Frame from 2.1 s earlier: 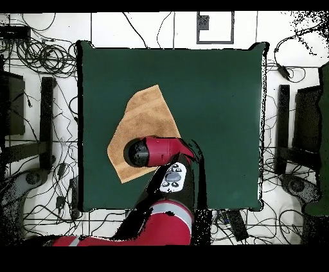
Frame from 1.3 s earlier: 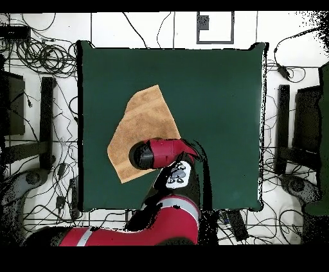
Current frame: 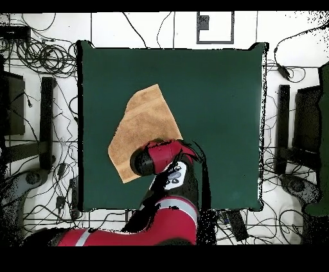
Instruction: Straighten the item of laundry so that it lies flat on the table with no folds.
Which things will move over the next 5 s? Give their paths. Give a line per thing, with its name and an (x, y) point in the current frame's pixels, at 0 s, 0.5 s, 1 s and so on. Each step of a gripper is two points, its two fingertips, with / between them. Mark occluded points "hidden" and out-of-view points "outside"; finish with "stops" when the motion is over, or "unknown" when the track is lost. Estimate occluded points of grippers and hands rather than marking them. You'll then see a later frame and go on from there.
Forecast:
tan towel: (148, 135) (156, 134) (171, 136) (177, 137) stops
gripper: (164, 140)/(173, 140) (173, 138)/(182, 136) (192, 139)/(202, 137) (199, 142)/(209, 140) (215, 150)/(224, 148) (249, 166)/(259, 165) (249, 170)/(260, 169) (230, 161)/(240, 159) (205, 146)/(215, 144) (195, 143)/(205, 139) (194, 144)/(204, 141)

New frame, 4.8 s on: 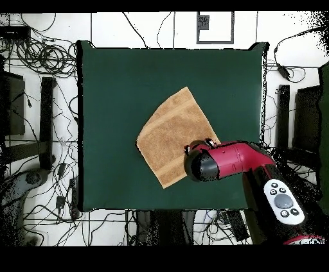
tan towel: (179, 138) (179, 138) (179, 138) (179, 138) (179, 138) (179, 138) (179, 138) (180, 138) (181, 137) (192, 137) (214, 141)
gripper: (195, 143)/(205, 140) (191, 146)/(200, 143) (178, 149)/(187, 146) (178, 149)/(187, 145) (179, 149)/(187, 145) (179, 149)/(188, 145) (180, 149)/(188, 144) (181, 148)/(188, 143) (182, 148)/(189, 143) (193, 146)/(199, 141) (231, 147)/(237, 141)

